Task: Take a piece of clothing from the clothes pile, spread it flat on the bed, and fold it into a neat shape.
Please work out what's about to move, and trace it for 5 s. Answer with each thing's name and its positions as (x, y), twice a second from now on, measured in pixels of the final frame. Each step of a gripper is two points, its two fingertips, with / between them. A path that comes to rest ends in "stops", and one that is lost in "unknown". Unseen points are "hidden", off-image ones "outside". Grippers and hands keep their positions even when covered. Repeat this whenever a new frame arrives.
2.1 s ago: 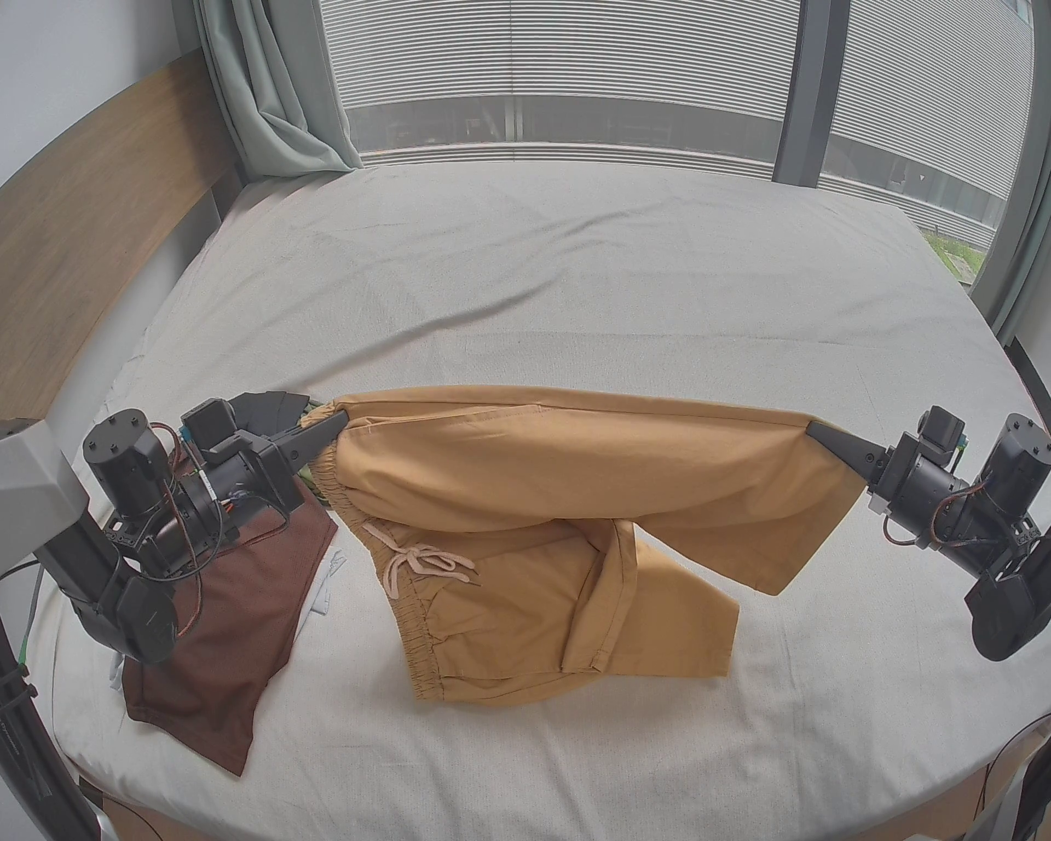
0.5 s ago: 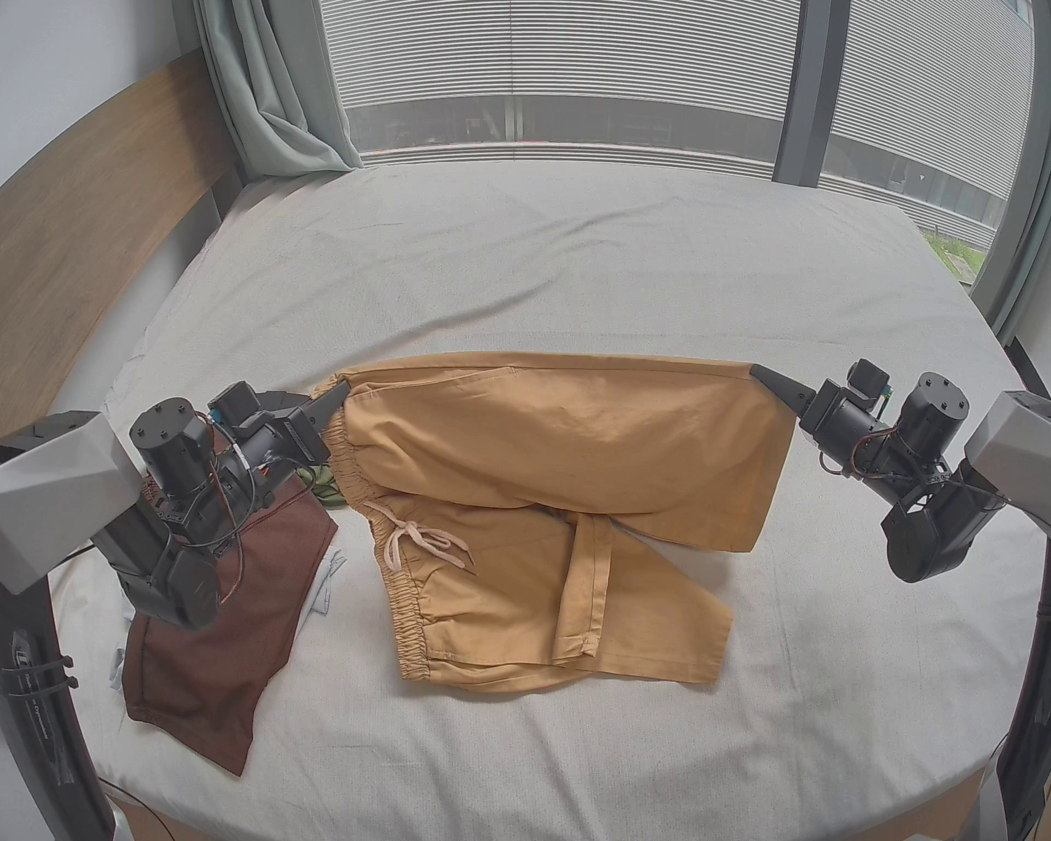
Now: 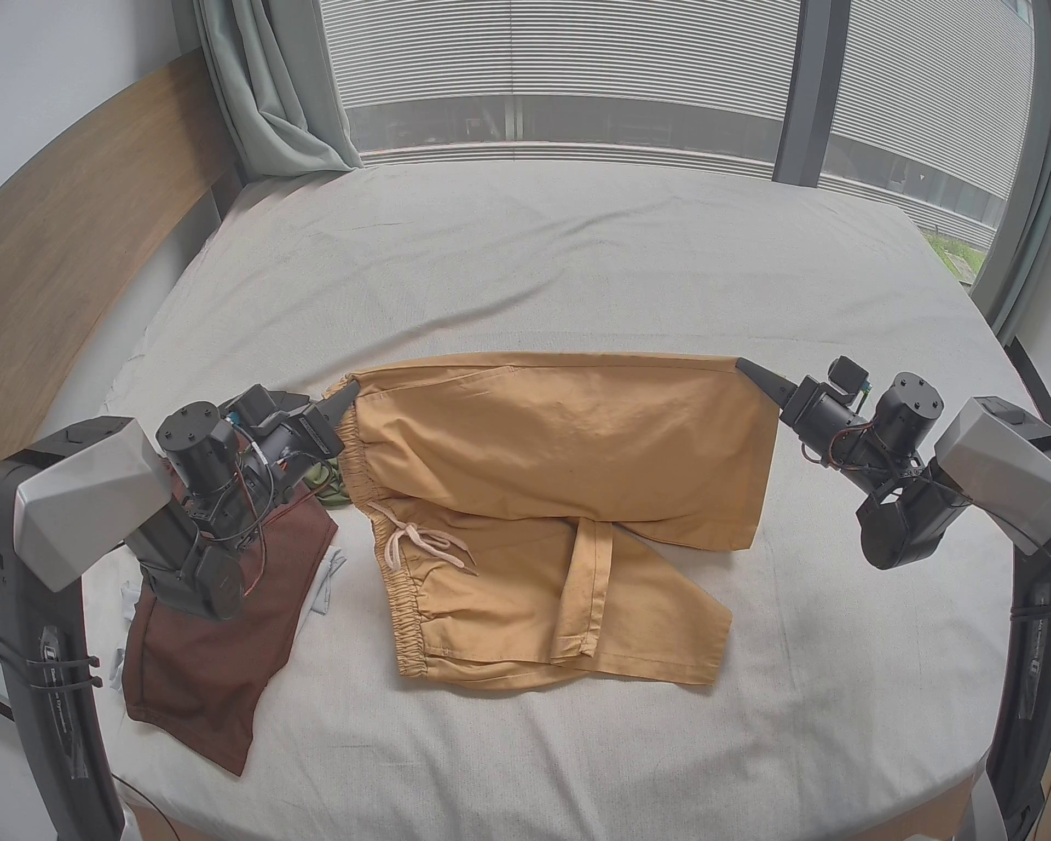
tan drawstring shorts: (547, 508) (545, 504) (544, 505) (544, 506) (541, 523) stops
robot's left gripper: (353, 389)/(355, 388) (356, 382)/(358, 381) (359, 379)/(361, 378) (354, 385)/(370, 373) (353, 421)/(385, 389) (340, 447)/(379, 417) (320, 474)/(363, 453) (314, 490)/(365, 491) (317, 502)/(368, 506) stops
robot's right gripper: (742, 361)/(743, 362) (731, 353)/(731, 354) (725, 352)/(725, 353) (717, 345)/(720, 348) (707, 356)/(725, 374) (699, 407)/(720, 422) (659, 462)/(687, 464) (609, 579)/(645, 562) (575, 634)/(613, 613) (555, 649)/(596, 628) (555, 645)/(582, 632)

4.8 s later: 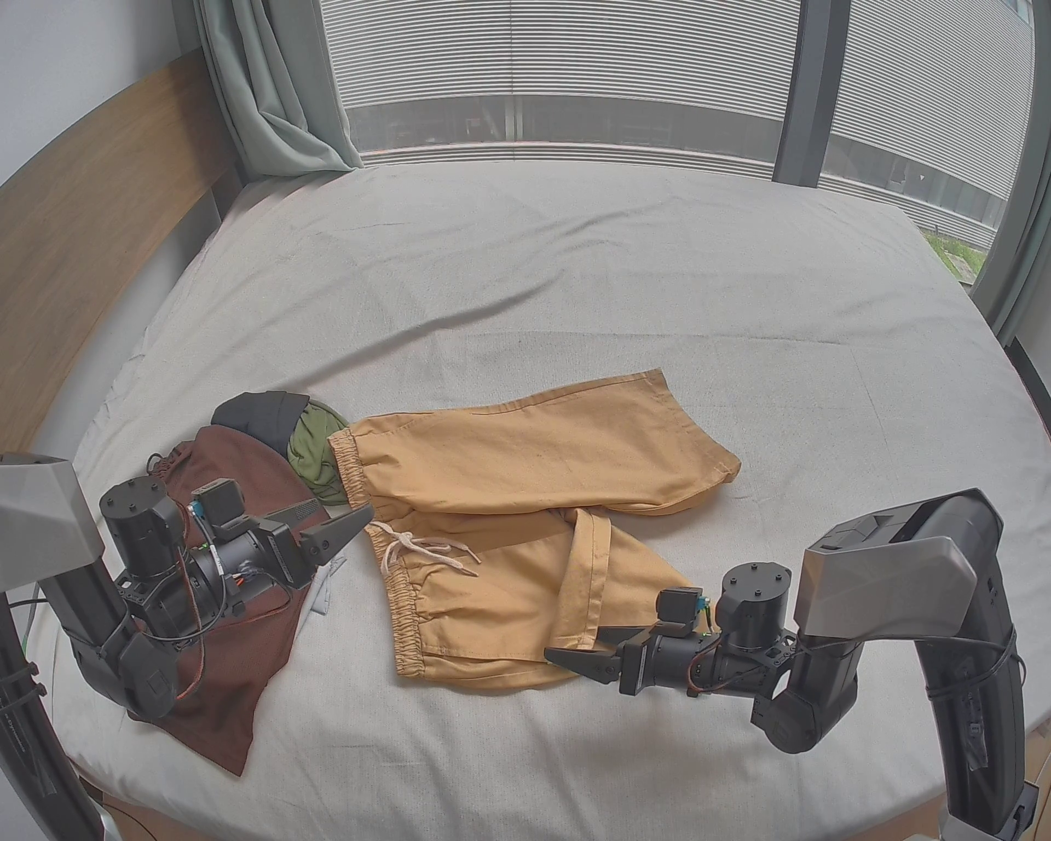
robot's left gripper: (318, 506)/(371, 512) (320, 510)/(373, 517) (323, 515)/(376, 522) (326, 519)/(379, 526) (331, 528)/(384, 535) (338, 534)/(391, 541) (341, 542)/(394, 550) (345, 563)/(398, 571) (352, 586)/(405, 593) (362, 604)/(414, 610) (378, 627)/(430, 634)
robot's right gripper: (548, 647)/(591, 627) (580, 641)/(583, 640) (685, 554)/(687, 554) (738, 476)/(740, 476) (738, 449)/(740, 449) (733, 448)/(767, 448) (740, 493)/(776, 491) (747, 543)/(779, 533) (754, 535)/(786, 524) stops

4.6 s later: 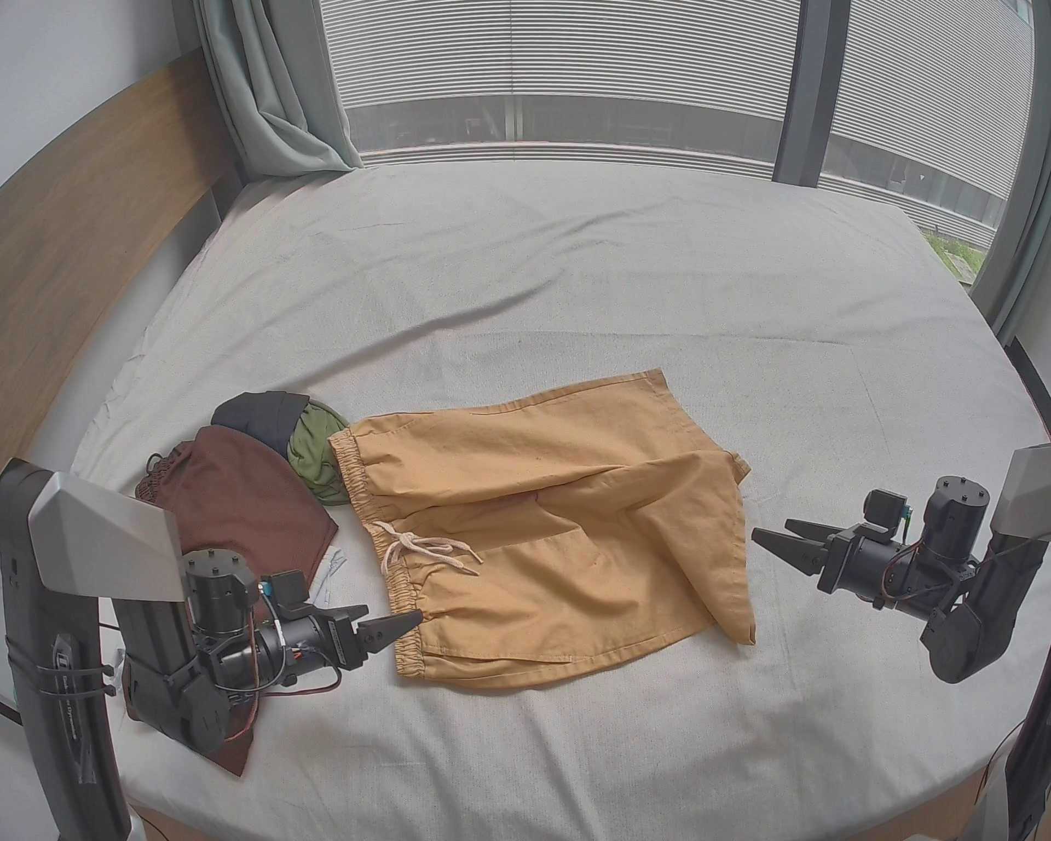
tan drawstring shorts: (549, 526) (549, 526) (549, 526) (549, 526) (549, 526) (545, 526) (545, 526) (547, 526) (549, 529) (547, 543) (547, 548)
robot's left gripper: (369, 610)/(421, 617) (381, 631)/(433, 639) (396, 645)/(449, 655) (405, 657)/(457, 667) (424, 656)/(428, 657) (413, 640)/(417, 641) (415, 640)/(419, 641) (415, 640)/(419, 640) (391, 642)/(395, 643) (355, 658)/(358, 659) (358, 673)/(362, 674)
robot's right gripper: (756, 530)/(788, 521) (755, 532)/(788, 522) (752, 535)/(784, 526) (750, 537)/(783, 528) (749, 565)/(784, 550) (725, 640)/(763, 614) (708, 655)/(746, 628) (723, 645)/(725, 644) (753, 619)/(755, 618) (766, 628)/(768, 627) (770, 636)/(771, 635)

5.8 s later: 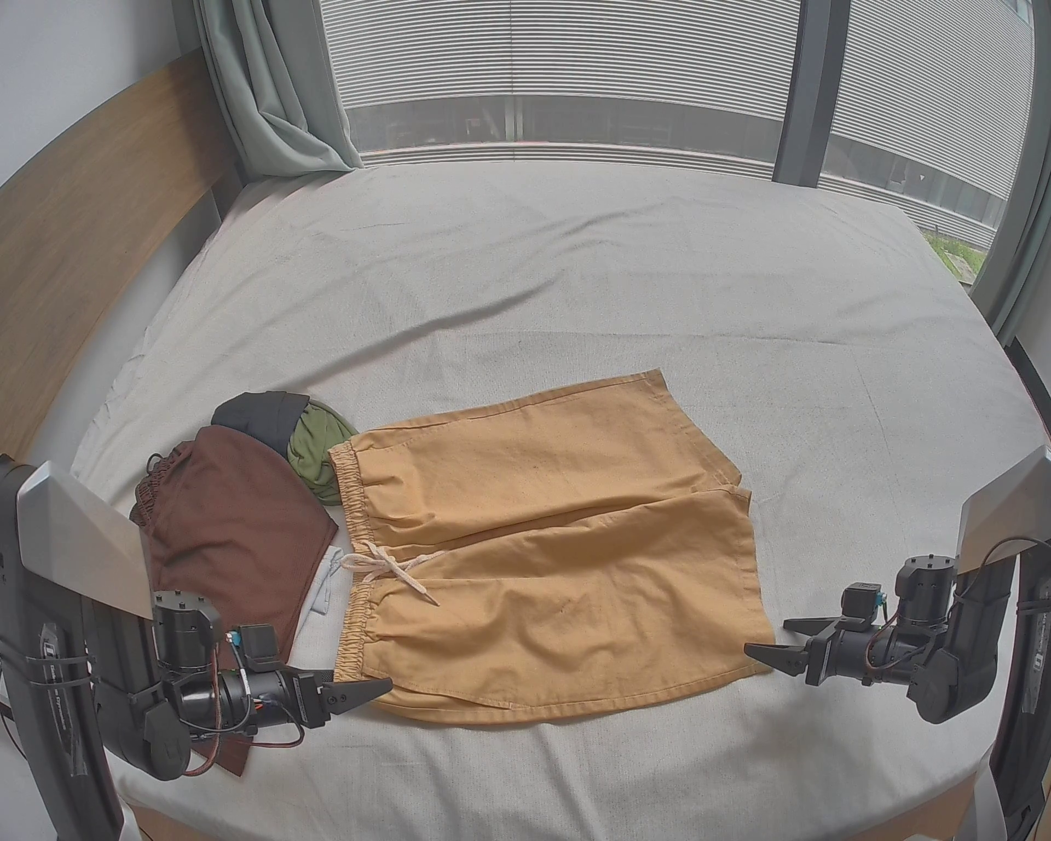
tan drawstring shorts: (549, 554) (549, 554) (549, 554) (549, 554) (549, 555) (551, 561) (554, 569) (555, 578) (555, 573) (555, 562) (555, 558)
robot's left gripper: (343, 677)/(390, 687) (347, 683)/(394, 693) (368, 689)/(371, 689) (369, 689)/(372, 690) (369, 689)/(372, 690) (366, 688)/(370, 689) (357, 702)/(360, 702) (349, 716)/(352, 717) (349, 704)/(352, 705) (351, 666)/(354, 667) (350, 652)/(353, 653)
robot's right gripper: (747, 645)/(786, 622) (747, 644)/(786, 621) (740, 649)/(779, 624) (730, 666)/(768, 641) (731, 669)/(757, 652) (747, 667)/(750, 665) (759, 692)/(762, 690) (763, 708)/(765, 705) (762, 694)/(764, 692) (767, 645)/(769, 643) (770, 627)/(772, 625)

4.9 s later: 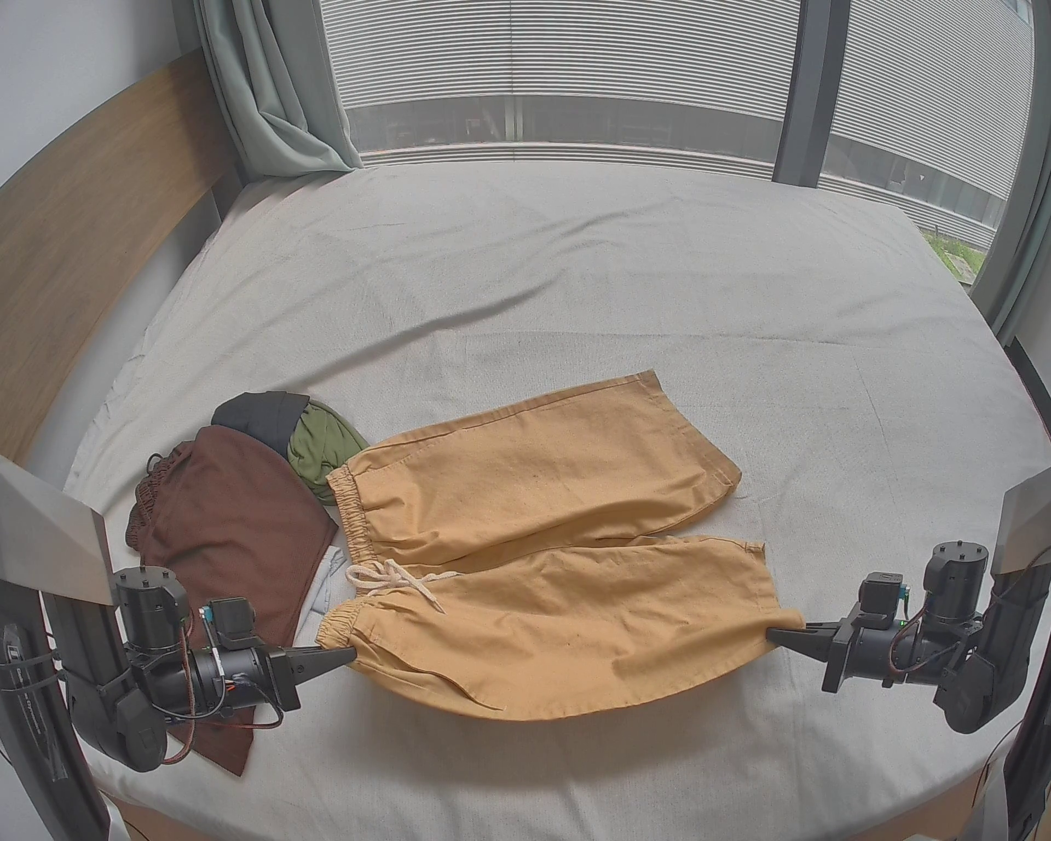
tan drawstring shorts: (555, 559) (555, 554) (556, 550) (557, 546) (555, 527) (554, 504) (555, 489) (552, 486) (547, 483) stops
robot's left gripper: (351, 654)/(354, 655) (349, 646)/(352, 647) (349, 644)/(351, 645) (345, 632)/(347, 633) (327, 600)/(330, 601) (323, 586)/(325, 586) (318, 568)/(320, 568) (314, 553)/(317, 552) (311, 538)/(313, 537) (327, 520)/(329, 518) (342, 505)/(345, 503)
robot's right gripper: (769, 631)/(771, 629) (771, 619)/(773, 617) (771, 614)/(774, 612) (775, 597)/(777, 595) (779, 547)/(780, 545) (772, 475)/(774, 473) (751, 418)/(753, 417) (728, 378)/(730, 378) (711, 356)/(712, 356) (695, 347)/(697, 347) (678, 345)/(680, 345)

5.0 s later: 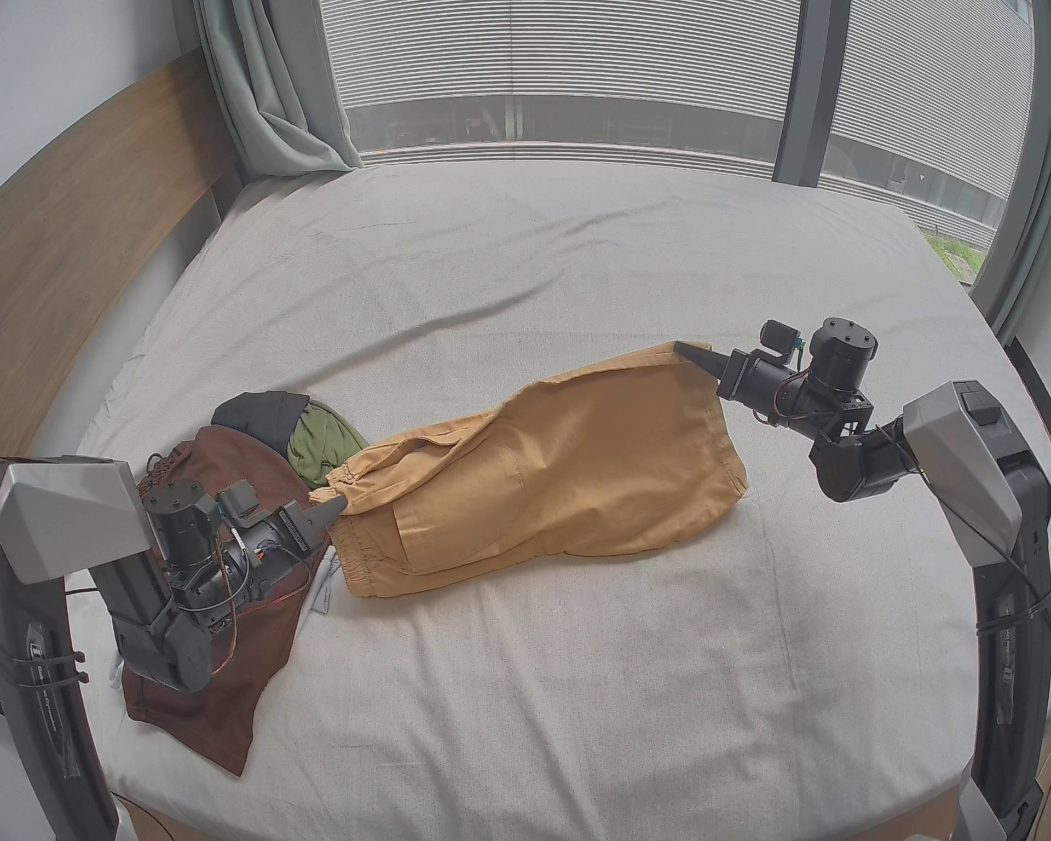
robot's left gripper: (342, 505)/(345, 503) (345, 501)/(349, 498) (313, 480)/(349, 448) (314, 469)/(354, 441) (311, 486)/(369, 490) (312, 494)/(372, 504) (314, 515)/(375, 530) (316, 523)/(377, 537) stops
robot's right gripper: (678, 345)/(680, 345) (670, 347)/(672, 347) (659, 333)/(692, 341) (676, 415)/(714, 423) (685, 472)/(727, 474) (665, 505)/(709, 505) (661, 524)/(707, 525) (633, 521)/(678, 527) (609, 509)/(653, 522) (608, 507)/(643, 519) (632, 518)/(634, 519)

